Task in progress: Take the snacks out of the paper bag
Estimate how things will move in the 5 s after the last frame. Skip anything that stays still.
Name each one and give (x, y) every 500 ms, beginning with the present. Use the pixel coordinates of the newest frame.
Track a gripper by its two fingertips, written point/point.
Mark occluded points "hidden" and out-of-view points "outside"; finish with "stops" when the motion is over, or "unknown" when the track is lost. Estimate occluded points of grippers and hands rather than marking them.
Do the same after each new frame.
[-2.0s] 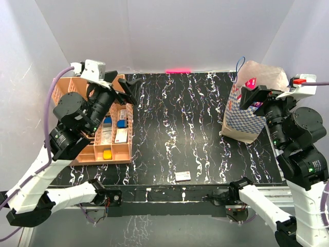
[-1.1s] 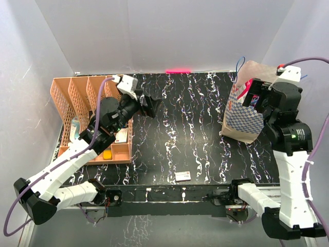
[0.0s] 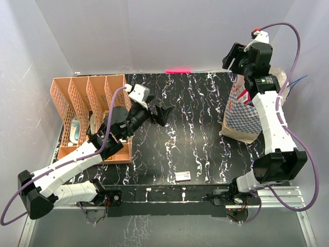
blue checkered paper bag: (252, 102) (247, 101) (234, 99) (222, 97) stops
pink chip packet: (246, 94) (236, 95) (214, 95) (207, 93) (210, 91) (209, 91) (209, 91) (209, 91) (209, 91) (206, 91) (208, 91)
robot's left gripper: (155, 96)/(172, 106) (154, 96)/(172, 105) (152, 95)/(170, 103) (149, 94)/(168, 102) stops
robot's right gripper: (225, 60)/(237, 63) (216, 64)/(217, 64) (174, 82)/(175, 81) (167, 79)/(177, 78) (200, 68)/(222, 67) (249, 65)/(273, 70) (257, 66)/(272, 72) (247, 61)/(254, 65) (245, 59)/(250, 61) (254, 59)/(254, 59) (267, 61)/(267, 61)

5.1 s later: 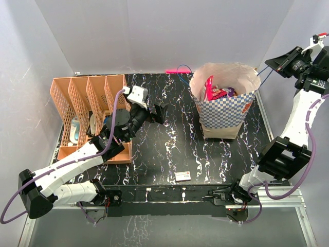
blue checkered paper bag: (224, 97) (232, 96) (226, 97) (227, 97) (227, 97) (228, 97) (230, 97) (234, 99) (230, 102) (220, 105) (212, 108)
pink chip packet: (209, 91) (216, 90) (211, 91) (212, 91) (213, 91) (214, 91) (217, 90) (217, 92) (211, 99) (203, 110) (199, 117)
robot's left gripper: (149, 96)/(168, 103) (149, 97)/(168, 104) (152, 99)/(171, 106) (156, 89)/(177, 91) (167, 80)/(184, 76) (183, 83)/(191, 80) (191, 83)/(191, 83) (205, 90)/(205, 90) (209, 102)/(209, 102) (197, 115)/(197, 115) (166, 122)/(180, 124)
robot's right gripper: (267, 61)/(267, 61) (272, 55)/(272, 55) (235, 56)/(235, 56) (230, 65)/(230, 65) (229, 67)/(229, 67) (231, 68)/(231, 68) (251, 63)/(251, 63) (274, 61)/(275, 61) (264, 56)/(264, 56) (236, 65)/(237, 65) (223, 71)/(223, 71)

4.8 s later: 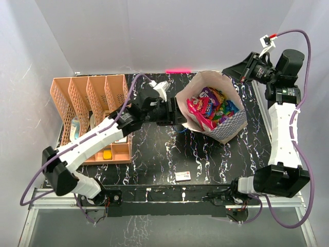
blue checkered paper bag: (213, 107) (209, 111) (204, 119) (205, 119) (206, 117) (206, 118) (210, 125) (223, 131) (235, 134) stops
pink chip packet: (199, 115) (197, 120) (198, 132) (200, 134) (201, 133) (204, 132) (206, 130) (232, 117) (194, 86) (171, 84) (167, 88)
purple candy packet: (223, 119) (221, 122) (219, 126) (219, 126) (220, 125) (222, 125) (228, 135) (233, 143) hidden hidden hidden
robot's left gripper: (176, 121)/(186, 120) (162, 122)/(177, 126) (180, 126)/(191, 124) (177, 135)/(188, 128) (186, 138)/(194, 132) (195, 130)/(195, 130) (208, 113)/(208, 113) (230, 98)/(230, 98) (207, 67)/(207, 67) (161, 60)/(161, 60) (169, 72)/(169, 72)
robot's right gripper: (224, 70)/(224, 70) (214, 86)/(214, 86) (202, 92)/(202, 91) (203, 89)/(203, 89) (204, 91)/(204, 91) (209, 91)/(209, 91) (221, 91)/(221, 91) (247, 93)/(248, 93) (271, 102)/(271, 102) (275, 102)/(276, 102) (277, 100)/(277, 100)

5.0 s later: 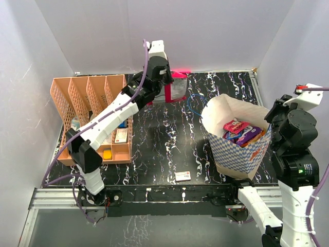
blue checkered paper bag: (237, 135) (237, 135) (236, 134) (236, 134) (235, 134) (232, 133) (232, 129) (238, 111) (234, 107) (222, 112) (217, 117)
pink chip packet: (167, 88) (166, 78) (163, 84) (162, 89) (161, 92) stops
purple candy packet: hidden hidden hidden hidden hidden hidden hidden hidden hidden (228, 121) (224, 128)
robot's left gripper: (168, 70)/(168, 70) (164, 65)/(164, 65) (157, 78)/(157, 78) (159, 102)/(165, 99) (164, 102)/(176, 98) (188, 103)/(200, 104) (194, 103)/(195, 103) (209, 101)/(209, 101) (199, 125)/(199, 125) (180, 138)/(187, 140) (169, 130)/(181, 136)
robot's right gripper: (277, 100)/(278, 100) (278, 98)/(279, 99) (274, 95)/(275, 95) (271, 95)/(271, 96) (262, 83)/(262, 83) (262, 80)/(262, 80) (264, 79)/(265, 79) (286, 61)/(286, 61) (242, 76)/(242, 76) (219, 98)/(219, 98) (209, 114)/(209, 114)

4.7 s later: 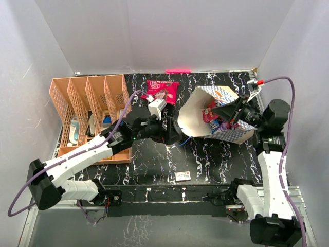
blue checkered paper bag: (216, 115) (218, 117) (220, 120) (217, 123) (215, 126) (216, 126) (216, 126) (218, 128) (218, 130) (218, 131) (219, 134)
purple candy packet: (225, 126) (224, 129) (223, 133) (222, 137) (222, 139) (224, 138) (224, 138) (225, 140) (226, 141) (228, 142) (228, 144)
robot's left gripper: (169, 133)/(181, 137) (176, 131)/(187, 138) (193, 131)/(203, 136) (197, 135)/(206, 138) (193, 136)/(205, 140) (200, 128)/(212, 128) (201, 125)/(215, 123) (198, 125)/(210, 125) (193, 134)/(205, 138) (209, 144)/(218, 147) (210, 133)/(220, 135)
robot's right gripper: (212, 108)/(212, 108) (211, 112)/(211, 111) (215, 110)/(215, 110) (214, 120)/(214, 120) (215, 121)/(215, 120) (216, 113)/(217, 113) (218, 112)/(218, 112) (219, 112)/(219, 112) (221, 107)/(222, 107) (223, 101)/(224, 101) (225, 100)/(225, 100)

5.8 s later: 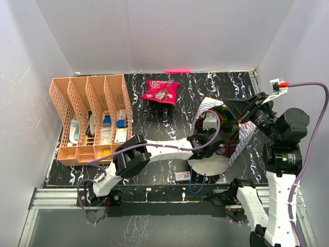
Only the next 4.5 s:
purple candy packet: (228, 147) (228, 147) (229, 148) (230, 149) (231, 150) (231, 150) (231, 150) (227, 149) (221, 139) (200, 122)
robot's left gripper: (207, 134)/(216, 134) (203, 138)/(215, 138) (205, 140)/(205, 140) (211, 144)/(213, 145) (225, 141)/(233, 147) (221, 144)/(232, 152) (220, 146)/(223, 148) (220, 147)/(220, 147) (216, 133)/(216, 133) (192, 119)/(192, 119)
robot's right gripper: (225, 99)/(225, 99) (226, 98)/(227, 98) (230, 104)/(230, 104) (232, 108)/(232, 108) (231, 108)/(232, 108) (231, 107)/(231, 107) (232, 107)/(232, 107) (236, 109)/(236, 109) (238, 108)/(238, 108) (240, 109)/(240, 109)

